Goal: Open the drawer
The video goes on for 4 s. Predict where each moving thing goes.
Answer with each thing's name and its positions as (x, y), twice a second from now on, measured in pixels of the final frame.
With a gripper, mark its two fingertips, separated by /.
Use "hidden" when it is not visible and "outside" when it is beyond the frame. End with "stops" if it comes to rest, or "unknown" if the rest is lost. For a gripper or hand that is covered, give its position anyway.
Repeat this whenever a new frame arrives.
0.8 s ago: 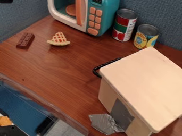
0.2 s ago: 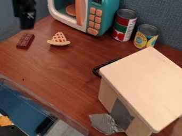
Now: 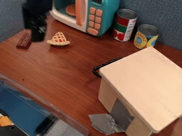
wooden drawer with red front: (143, 94) (143, 94) (143, 94) (143, 94) (143, 94) (141, 92) (129, 79) (123, 73) (120, 70)
black robot gripper: (38, 41)/(28, 28) (73, 61)/(63, 48) (99, 68)/(87, 54) (109, 71)/(95, 61) (106, 72)/(100, 67) (102, 69)/(97, 64) (90, 57)/(85, 53) (85, 53)/(81, 48) (82, 51)/(78, 46)

